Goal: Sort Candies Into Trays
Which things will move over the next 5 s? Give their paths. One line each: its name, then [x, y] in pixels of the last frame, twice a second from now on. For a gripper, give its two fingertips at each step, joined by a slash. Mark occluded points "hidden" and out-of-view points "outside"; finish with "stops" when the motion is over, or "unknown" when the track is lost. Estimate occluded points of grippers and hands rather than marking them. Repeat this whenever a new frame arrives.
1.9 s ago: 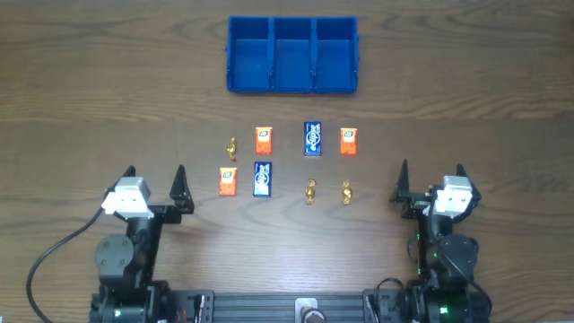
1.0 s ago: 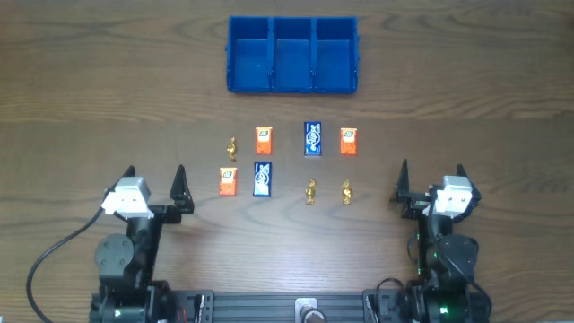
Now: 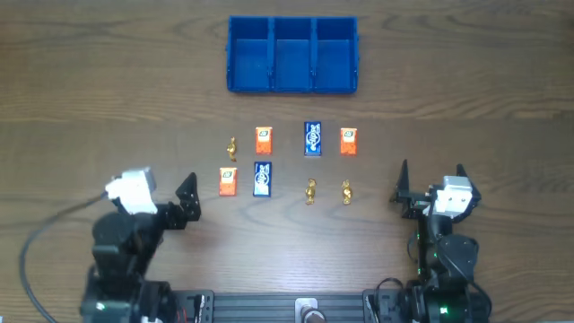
orange Tic Tac box: [228, 181] hidden hidden hidden [246, 44] [252, 64] stops
orange Tic Tac box: [264, 140] [264, 140] [264, 140] [264, 140] [264, 140] [264, 140] [264, 140] hidden hidden [239, 73] [239, 73]
robot's left gripper: [151, 172]/[195, 172] [202, 177]/[243, 176] [221, 179]/[234, 178] [228, 74]/[243, 72] [234, 38]/[251, 36] [260, 100]/[299, 99] [252, 141]/[280, 140] [252, 83]/[267, 82] [237, 45]/[251, 44] [253, 46]/[292, 47] [334, 140]/[367, 144]

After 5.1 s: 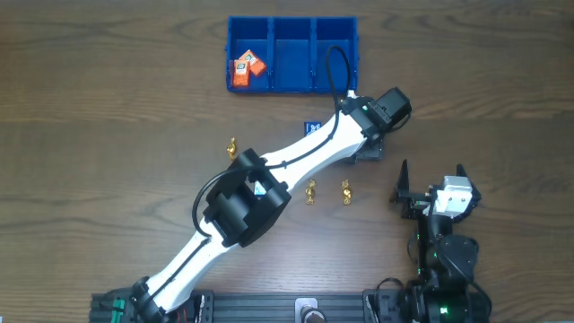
robot's left gripper: [336, 143]/[368, 147] [347, 143]/[359, 144] [241, 27]/[256, 25] [234, 52]/[249, 51] outside [116, 147]/[169, 147] [133, 165]/[181, 165] stops
robot's right gripper: [407, 161]/[456, 165] [407, 161]/[456, 165] [406, 161]/[456, 165] [406, 161]/[456, 165] [406, 161]/[456, 165] [406, 161]/[456, 165] [406, 161]/[456, 165] [406, 161]/[456, 165] [399, 147]/[448, 149] [289, 129]/[329, 124] [244, 180]/[285, 177]

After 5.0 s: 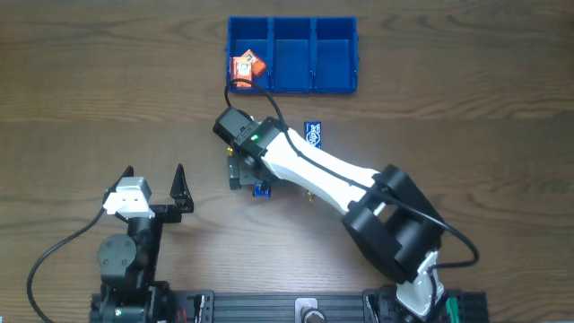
blue Eclipse mint pack: [262, 179] [263, 179] [263, 156] hidden hidden hidden [302, 69] [302, 69] [302, 69] hidden hidden
blue Eclipse mint pack: [312, 139] [312, 139] [312, 139] [312, 139] [312, 139] [312, 139] [312, 139] [312, 139] [313, 138] [304, 116] [294, 90]
robot's right gripper: [244, 180]/[285, 177] [260, 177]/[274, 179] [256, 117]/[271, 117] [287, 24]/[302, 24] [286, 44]/[304, 44] [285, 55]/[330, 54] [286, 138]/[326, 137] [300, 143]/[333, 145] [309, 144]/[320, 145] [291, 54]/[306, 55] [280, 52]/[292, 52]

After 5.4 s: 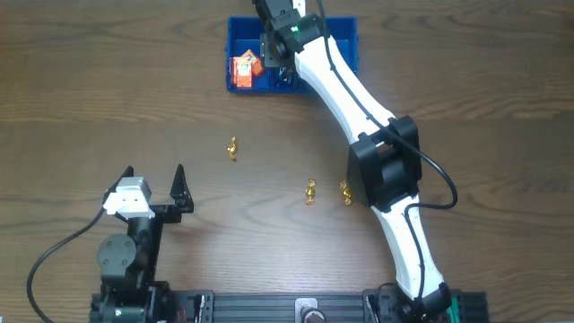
gold-wrapped candy: [232, 149] hidden hidden [233, 148] hidden hidden hidden hidden hidden [323, 55] [323, 55]
robot's right gripper: [275, 54]/[305, 55] [210, 115]/[247, 108] [218, 152]/[246, 149] [230, 150]/[245, 150] [237, 143]/[243, 143] [336, 21]/[343, 22] [328, 38]/[341, 40] [299, 81]/[329, 80] [300, 180]/[328, 181] [303, 194]/[320, 195] [306, 191]/[311, 191]

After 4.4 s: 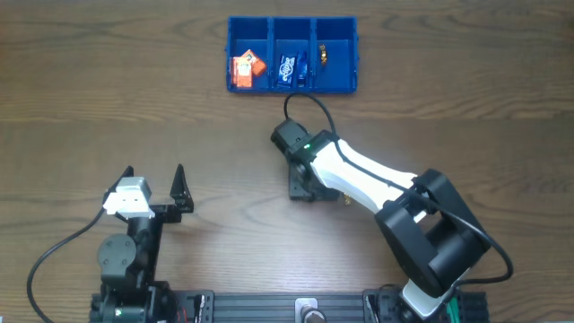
gold-wrapped candy: [346, 192] [346, 192] [346, 192] [346, 192] [346, 192] [346, 192] [345, 193] [343, 194] hidden hidden [326, 66]
robot's right gripper: [302, 193]/[323, 193] [306, 193]/[312, 193] [338, 32]/[345, 33] [326, 37]/[350, 38] [324, 140]/[358, 138] [335, 194]/[362, 195] [337, 193]/[353, 194] [342, 193]/[348, 193] [342, 34]/[349, 35] [336, 31]/[352, 32] outside

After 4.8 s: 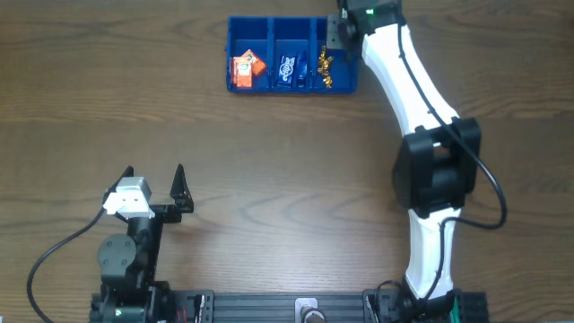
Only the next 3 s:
robot's right gripper: [336, 33]/[360, 34] [415, 63]/[474, 70] [408, 143]/[461, 147] [397, 162]/[447, 161] stops

